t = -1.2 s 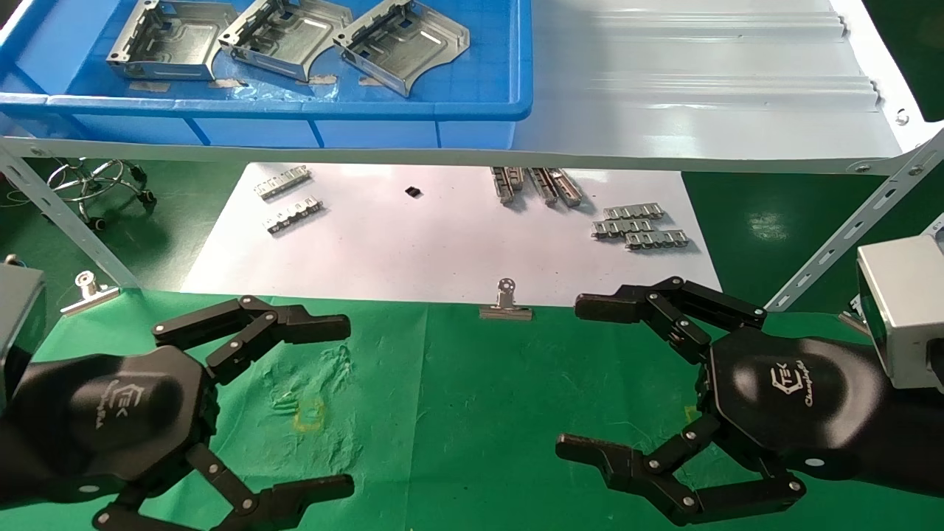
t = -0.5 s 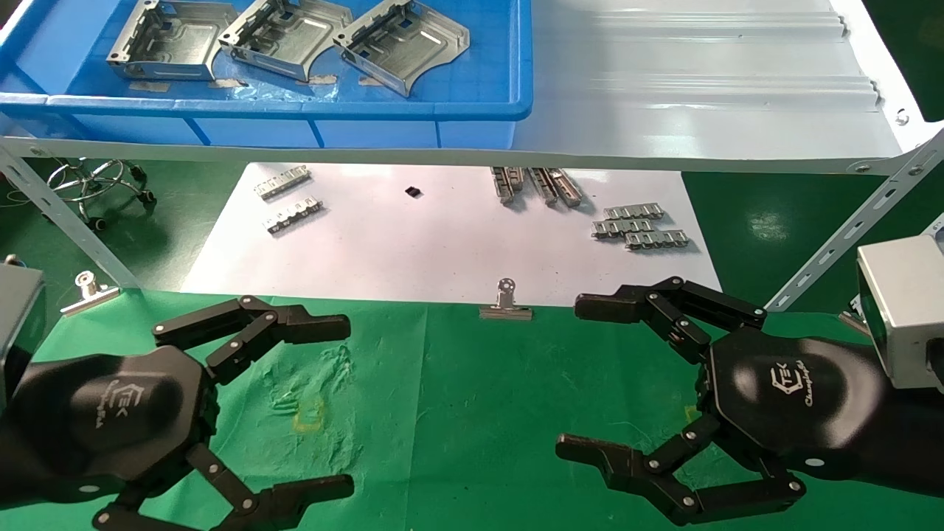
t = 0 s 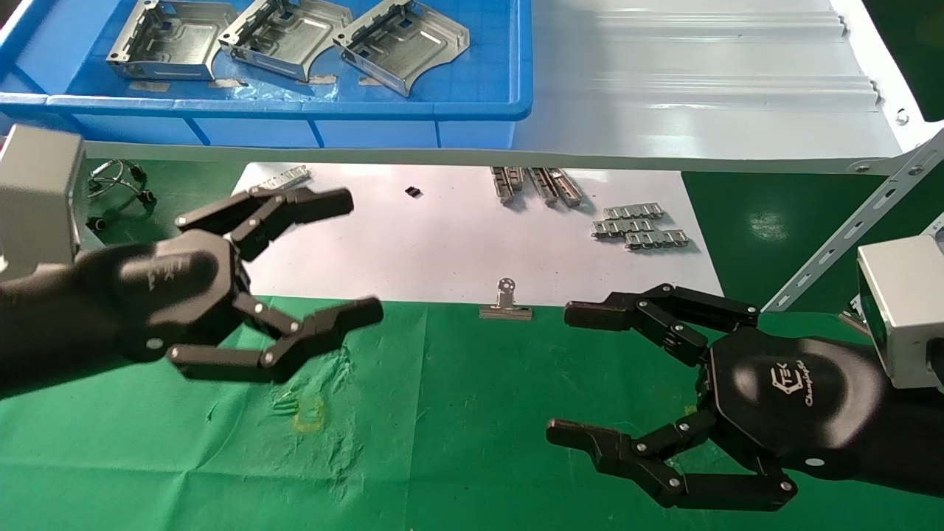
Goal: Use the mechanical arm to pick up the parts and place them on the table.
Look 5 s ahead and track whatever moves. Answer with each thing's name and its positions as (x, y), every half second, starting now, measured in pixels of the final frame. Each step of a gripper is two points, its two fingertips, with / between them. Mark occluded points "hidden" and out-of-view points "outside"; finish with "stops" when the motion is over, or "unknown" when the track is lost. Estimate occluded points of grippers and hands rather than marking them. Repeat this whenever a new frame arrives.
stamped metal bracket: (171, 40) (171, 40) (171, 40) (171, 40) (171, 40) (171, 40) (169, 39) (188, 37) (222, 34) (273, 181) (297, 364)
robot's left gripper: (353, 297)/(331, 210) (334, 89)/(289, 36) (256, 14)/outside (197, 11)/outside (172, 28)/(107, 5) (166, 44)/(112, 25) (154, 42)/(125, 32) outside outside (266, 137)/(262, 125) (295, 341)/(295, 330)
robot's right gripper: (513, 438)/(527, 321) (502, 409)/(512, 341) (500, 382)/(503, 363) stops

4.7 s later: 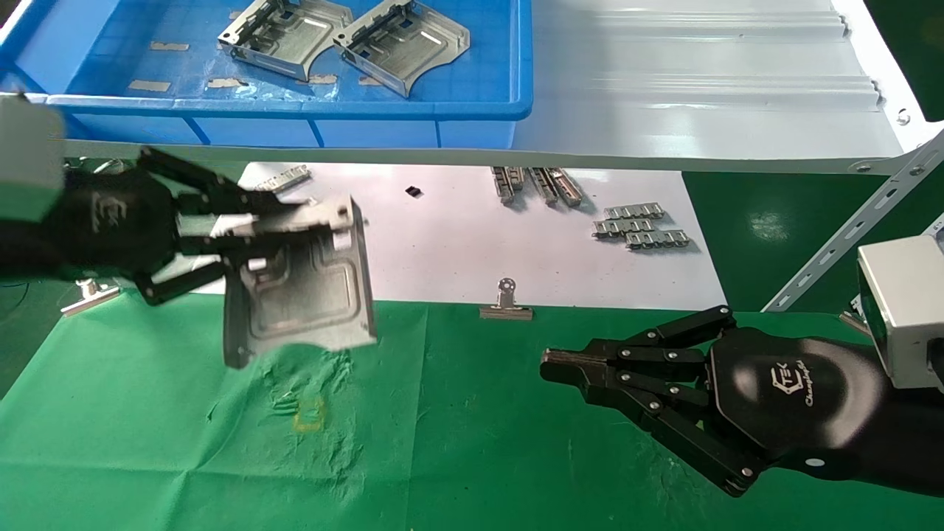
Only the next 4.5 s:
stamped metal bracket: (298, 280) (297, 420) stops
robot's left gripper: (286, 238)/(284, 226) (297, 376)/(299, 366) (302, 401)/(304, 391) (301, 398)/(302, 386) (309, 409)/(312, 375) (320, 421)/(321, 354) (327, 432)/(325, 343) (328, 452)/(326, 346) (319, 495)/(324, 365) (315, 506)/(322, 370)
robot's right gripper: (500, 376)/(501, 369) (500, 376)/(501, 369) (500, 376)/(501, 369) (500, 376)/(501, 369) (500, 376)/(501, 369) (500, 380)/(502, 365) (501, 404)/(509, 345) (511, 435)/(525, 323) (519, 448)/(533, 316) (519, 449)/(534, 315)

